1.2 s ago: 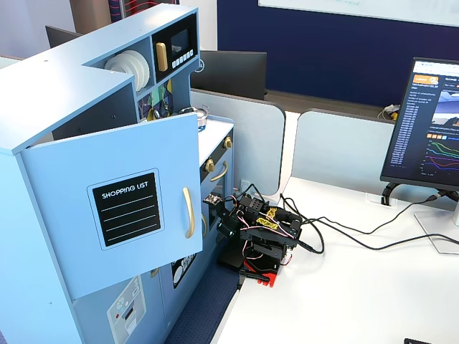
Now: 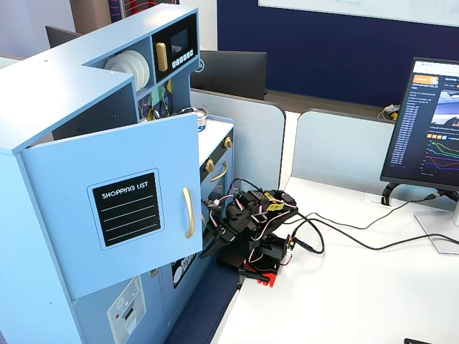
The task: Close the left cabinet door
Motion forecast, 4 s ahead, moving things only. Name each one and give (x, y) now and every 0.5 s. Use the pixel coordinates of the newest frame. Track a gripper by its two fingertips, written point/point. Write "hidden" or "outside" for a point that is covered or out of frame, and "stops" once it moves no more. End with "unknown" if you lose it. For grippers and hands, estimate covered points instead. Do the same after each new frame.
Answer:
blue cabinet door with shopping list: (121, 202) (121, 201) (120, 201) (114, 196) (102, 190) (93, 186) stops
black robot gripper: (200, 250)/(201, 257) (196, 245)/(201, 251) (192, 239)/(200, 245) (175, 228)/(183, 233) (159, 212)/(163, 218) (157, 204)/(159, 210) (191, 225)/(192, 231) (214, 238)/(216, 241) (216, 239)/(218, 243)

